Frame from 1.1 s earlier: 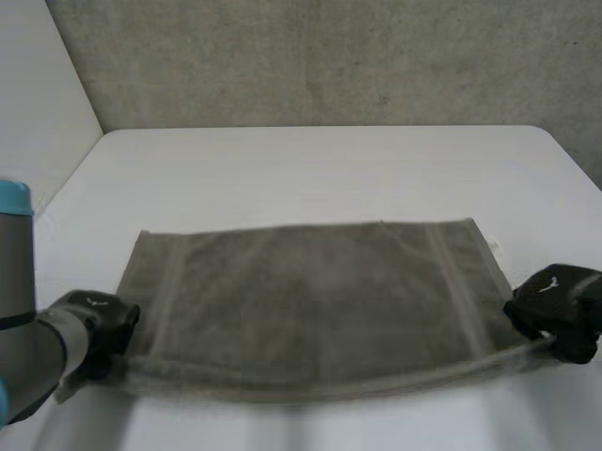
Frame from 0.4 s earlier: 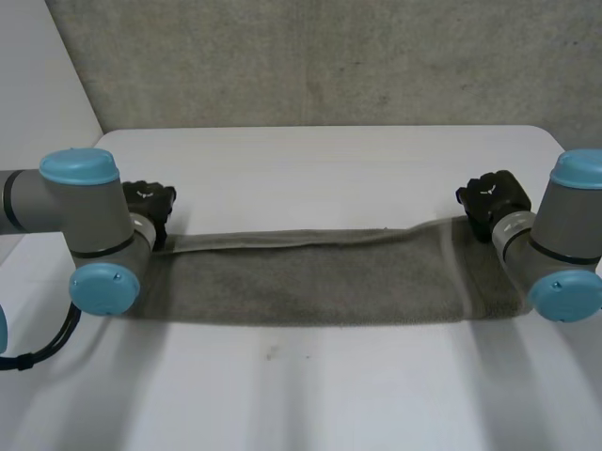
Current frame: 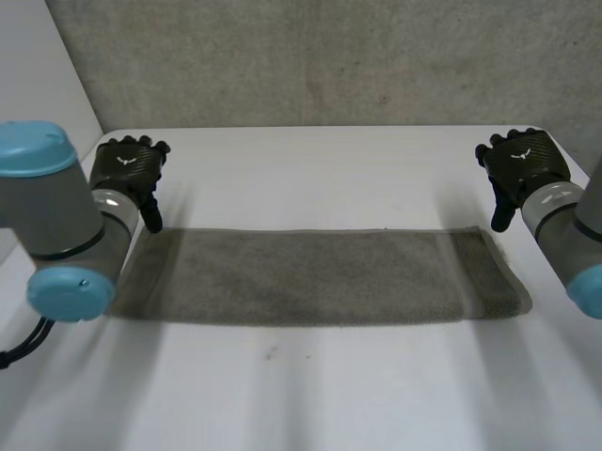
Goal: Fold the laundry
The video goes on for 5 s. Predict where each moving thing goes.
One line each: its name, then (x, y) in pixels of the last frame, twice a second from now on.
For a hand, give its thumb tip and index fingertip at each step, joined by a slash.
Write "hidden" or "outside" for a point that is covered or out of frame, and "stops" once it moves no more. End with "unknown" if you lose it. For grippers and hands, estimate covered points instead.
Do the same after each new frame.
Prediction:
grey towel: (318, 275) (318, 275) (318, 275) (318, 275) (320, 274) (373, 287) (355, 288) (336, 289) (322, 290) stops
left black robot hand: (155, 229)/(167, 148) (162, 269)/(171, 179) (161, 271)/(171, 181) (159, 271)/(168, 179) (159, 271)/(168, 179) (160, 270)/(168, 179) (189, 283)/(201, 192) (219, 297)/(234, 206) (236, 303)/(252, 211) (203, 278)/(209, 183) (182, 263)/(183, 167)
right black robot hand: (498, 227)/(481, 156) (507, 320)/(488, 277) (553, 307)/(527, 264) (524, 307)/(504, 269) (520, 301)/(510, 285) (518, 216)/(508, 188) (486, 246)/(470, 213) (454, 276)/(433, 238) (429, 303)/(403, 261) (426, 320)/(406, 279) (432, 323)/(415, 288)

